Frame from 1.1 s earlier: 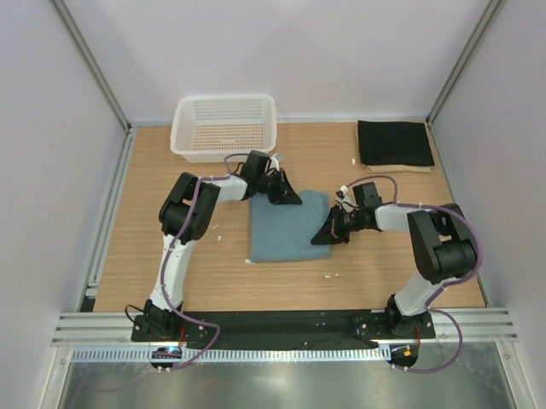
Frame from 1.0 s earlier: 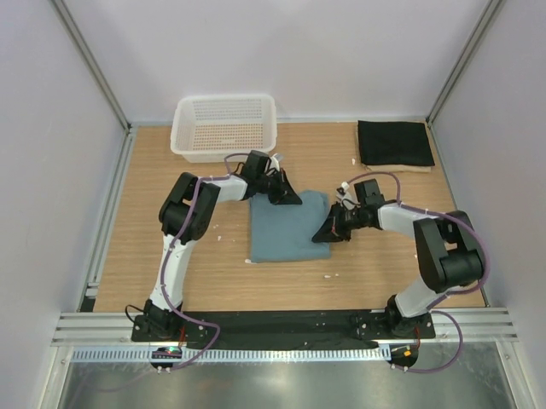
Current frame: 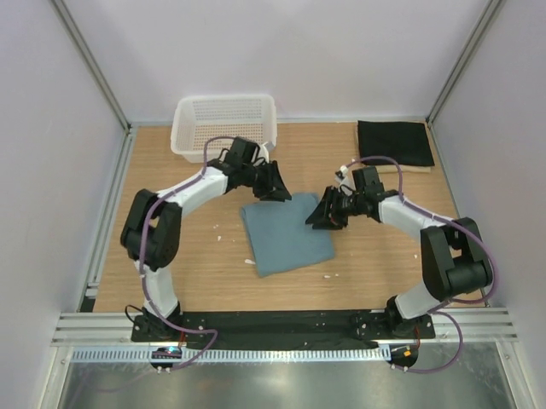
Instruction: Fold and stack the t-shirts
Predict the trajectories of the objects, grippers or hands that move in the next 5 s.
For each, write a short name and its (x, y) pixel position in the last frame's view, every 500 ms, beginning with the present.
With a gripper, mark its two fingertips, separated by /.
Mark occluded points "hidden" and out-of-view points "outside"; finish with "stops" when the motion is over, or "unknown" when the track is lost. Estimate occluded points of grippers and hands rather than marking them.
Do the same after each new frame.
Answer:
folded blue t-shirt: (288, 233) (288, 233) (288, 233) (288, 235) (306, 212) (329, 183) (356, 161) (373, 148) (377, 144) (381, 140) (387, 142)
robot's left gripper: (286, 200)/(291, 198) (259, 240)/(266, 237) (253, 246)/(260, 243) (252, 246)/(259, 244) (249, 253)/(256, 251) (247, 266)/(253, 264) (248, 269)/(255, 267) (250, 272)/(257, 269) (251, 274)/(258, 271) stops
robot's right gripper: (307, 222)/(313, 226) (305, 202)/(324, 203) (303, 205)/(316, 203) (305, 208)/(306, 208) (317, 199)/(317, 199) (338, 151)/(339, 151) (360, 129)/(360, 129) (377, 112)/(377, 112) (382, 107)/(383, 107) (391, 103)/(391, 103) (400, 103)/(401, 103)

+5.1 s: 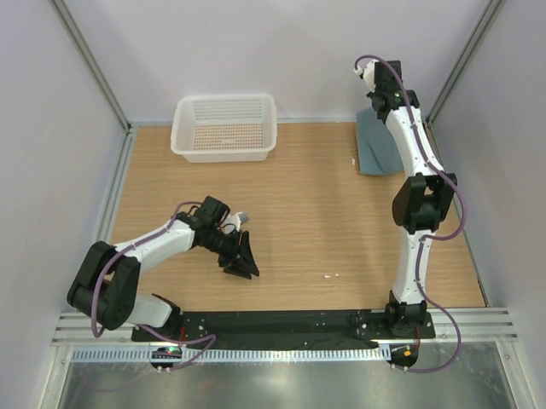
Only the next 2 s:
robot's left gripper: (252, 276)/(259, 273) (252, 278)/(259, 275) (252, 279)/(259, 276) (251, 263)/(260, 259) (250, 260)/(259, 251)
robot's right gripper: (399, 106)/(400, 105) (404, 103)/(404, 102) (405, 119)/(429, 108) (369, 96)/(399, 97) (325, 250)/(347, 265)

